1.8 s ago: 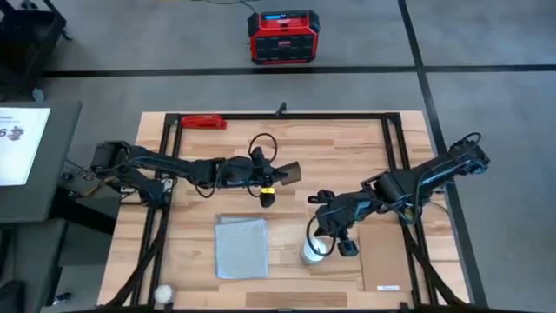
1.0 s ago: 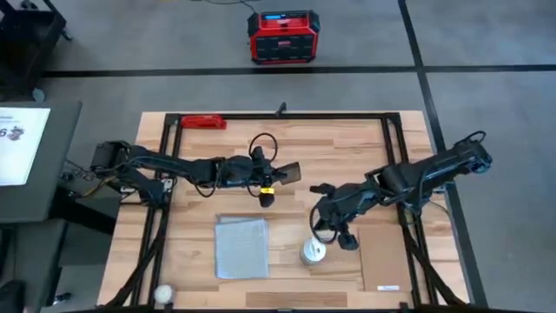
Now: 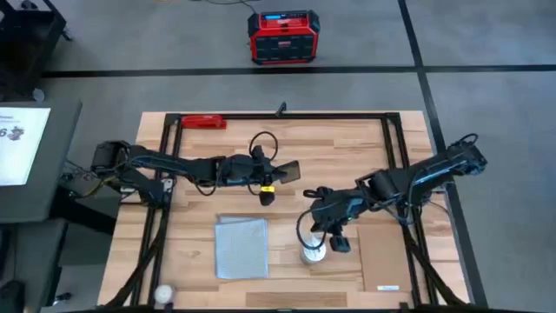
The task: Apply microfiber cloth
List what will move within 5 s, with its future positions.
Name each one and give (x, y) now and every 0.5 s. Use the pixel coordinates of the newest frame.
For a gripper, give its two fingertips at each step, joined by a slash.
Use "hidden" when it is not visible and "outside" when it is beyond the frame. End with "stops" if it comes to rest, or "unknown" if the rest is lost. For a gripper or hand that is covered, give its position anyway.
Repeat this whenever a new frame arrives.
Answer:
black smartphone: (287, 172) (286, 173) (286, 173) (285, 175) (285, 178) (286, 180) (284, 181) (283, 181) (281, 182) (281, 182) (273, 177)
left gripper: (288, 173)/(286, 177) (287, 174)/(285, 177) (287, 174)/(285, 177) (286, 175)/(284, 178) (286, 178)/(285, 182) (286, 181)/(285, 184) (285, 181)/(284, 185) (283, 181)/(282, 185) (282, 182)/(281, 185) (282, 182)/(281, 186) (273, 176)/(273, 179)

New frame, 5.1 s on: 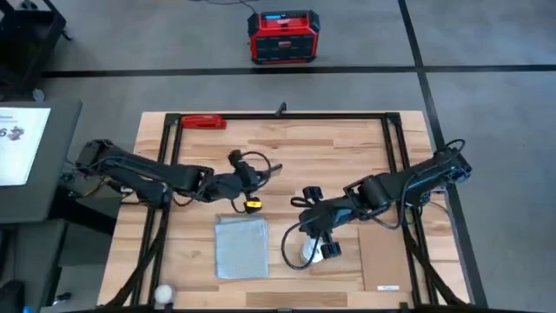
black smartphone: (269, 174) (249, 178) (244, 175) (238, 171) (236, 167) (235, 162) (235, 160) (236, 163) (237, 165) (240, 168) (243, 171)
light blue microfiber cloth: (242, 248) (242, 248) (242, 248) (242, 248) (242, 248) (242, 248) (242, 242) (245, 226) (247, 210) (246, 196) (243, 193)
left gripper: (269, 173)/(269, 177) (248, 179)/(248, 183) (243, 175)/(243, 179) (238, 172)/(238, 175) (236, 168)/(236, 171) (236, 163)/(236, 166) (236, 161)/(236, 165) (237, 164)/(237, 168) (239, 167)/(238, 170) (242, 170)/(241, 174) (244, 173)/(243, 176)
right gripper: (309, 235)/(314, 237) (277, 231)/(282, 233) (265, 232)/(273, 237) (253, 233)/(264, 242) (249, 233)/(259, 241) (251, 232)/(257, 237) (252, 225)/(255, 229) (252, 211)/(255, 214) (253, 196)/(255, 199) (251, 184)/(254, 186) (249, 182)/(252, 184)

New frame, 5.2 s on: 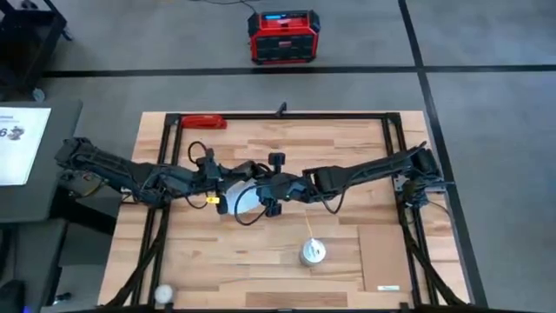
light blue microfiber cloth: (243, 195) (245, 189) (252, 172) (258, 155) (254, 164) (247, 178) (242, 185) (244, 185) (245, 187) (247, 180) (271, 173)
right gripper: (249, 183)/(252, 185) (256, 173)/(258, 177) (260, 169)/(262, 173) (264, 165)/(266, 169) (261, 165)/(263, 169) (256, 166)/(257, 170) (252, 168)/(254, 171) (250, 165)/(252, 168) (253, 169)/(255, 173) (255, 163)/(256, 166) (278, 161)/(280, 164)

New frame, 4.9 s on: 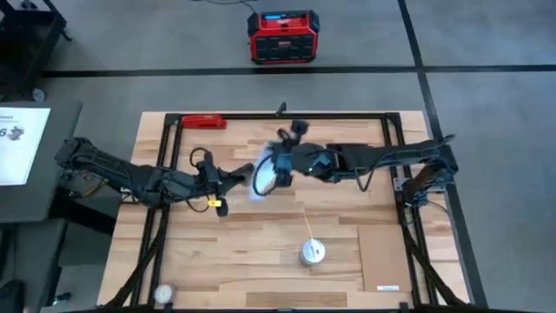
black smartphone: (242, 173) (246, 173) (246, 172) (247, 173) (247, 173) (246, 173) (247, 174) (250, 177) (254, 182) stops
light blue microfiber cloth: (264, 173) (299, 173) (316, 186) (318, 180) (308, 169) (309, 161) stops
spray can with yellow straw: (313, 252) (313, 252) (313, 252) (313, 252) (313, 252) (313, 252) (313, 252) (311, 252) (307, 251) (301, 251) (288, 246)
left gripper: (245, 177)/(243, 179) (245, 175)/(243, 178) (245, 174)/(243, 177) (246, 175)/(244, 178) (246, 175)/(244, 178) (245, 175)/(243, 178) (246, 176)/(244, 179) (249, 179)/(247, 182) (253, 184)/(252, 187) stops
right gripper: (269, 157)/(271, 161) (312, 173)/(314, 177) (327, 177)/(328, 181) (325, 170)/(327, 174) (315, 155)/(319, 167) (325, 170)/(329, 183) (329, 215)/(333, 223) (327, 248)/(331, 251) (320, 253)/(323, 256) (309, 257)/(312, 259) (295, 252)/(297, 254)

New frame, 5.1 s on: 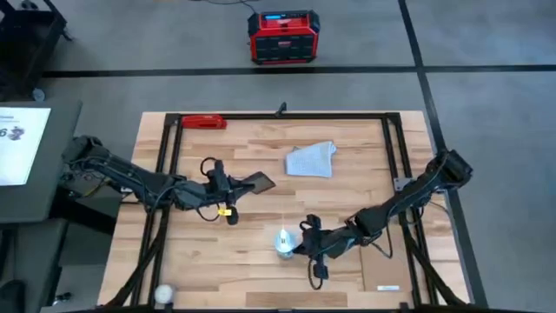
black smartphone: (256, 183) (255, 162) (245, 141) (255, 171) (252, 176) (248, 173) stops
left gripper: (255, 185)/(254, 189) (254, 163)/(254, 167) (240, 146)/(242, 150) (252, 175)/(253, 179) (251, 184)/(251, 189) (249, 182)/(249, 187) (249, 181)/(249, 186) stops
right gripper: (292, 250)/(294, 253) (303, 212)/(305, 214) (292, 197)/(294, 200) (285, 186)/(287, 189) (267, 179)/(269, 181) (262, 175)/(264, 178) (262, 165)/(264, 170) (258, 165)/(261, 171) (255, 174)/(259, 178) (252, 183)/(257, 186) (251, 184)/(256, 186)

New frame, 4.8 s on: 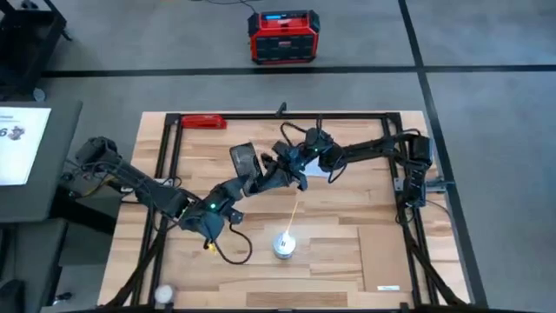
black smartphone: (248, 169) (248, 171) (248, 174) (248, 174) (248, 174) (248, 175) (248, 174) (254, 162) (273, 146) (297, 151) (294, 176)
left gripper: (248, 177)/(248, 181) (248, 179)/(248, 183) (247, 182)/(248, 186) (247, 181)/(248, 185) (246, 182)/(247, 186) (246, 181)/(247, 186) (246, 179)/(249, 184) (243, 168)/(252, 176) (245, 161)/(250, 169) (252, 162)/(256, 169) (272, 171)/(273, 175)
right gripper: (250, 189)/(255, 190) (253, 177)/(258, 180) (256, 165)/(260, 170) (252, 171)/(257, 173) (249, 170)/(255, 175) (249, 172)/(254, 177) (250, 171)/(255, 176) (259, 157)/(262, 162) (278, 143)/(280, 148) (303, 148)/(304, 153) (300, 173)/(301, 178)

